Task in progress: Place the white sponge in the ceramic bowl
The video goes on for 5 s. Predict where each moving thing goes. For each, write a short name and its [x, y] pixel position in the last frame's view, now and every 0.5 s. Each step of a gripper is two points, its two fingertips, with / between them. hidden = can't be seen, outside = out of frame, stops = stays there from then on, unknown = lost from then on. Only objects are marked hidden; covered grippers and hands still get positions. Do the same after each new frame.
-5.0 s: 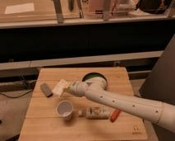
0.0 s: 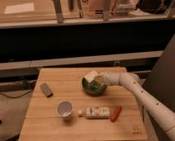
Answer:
white sponge: [92, 77] [92, 77] [92, 78] [92, 79] [93, 80] [93, 81] [93, 81] [94, 82] [94, 83] [94, 84] [95, 85]
robot's right gripper: [96, 78]/[96, 77] [97, 78]/[96, 77] [97, 79]/[97, 77] [98, 80]/[97, 75] [99, 82]/[97, 74] [100, 82]/[97, 74] [100, 82]/[98, 74] [100, 81]/[98, 75] stops

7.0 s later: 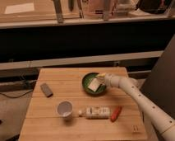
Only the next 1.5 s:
robot's right gripper: [99, 80]/[97, 73] [99, 80]/[97, 72] [102, 83]/[100, 69] [107, 83]/[107, 67]

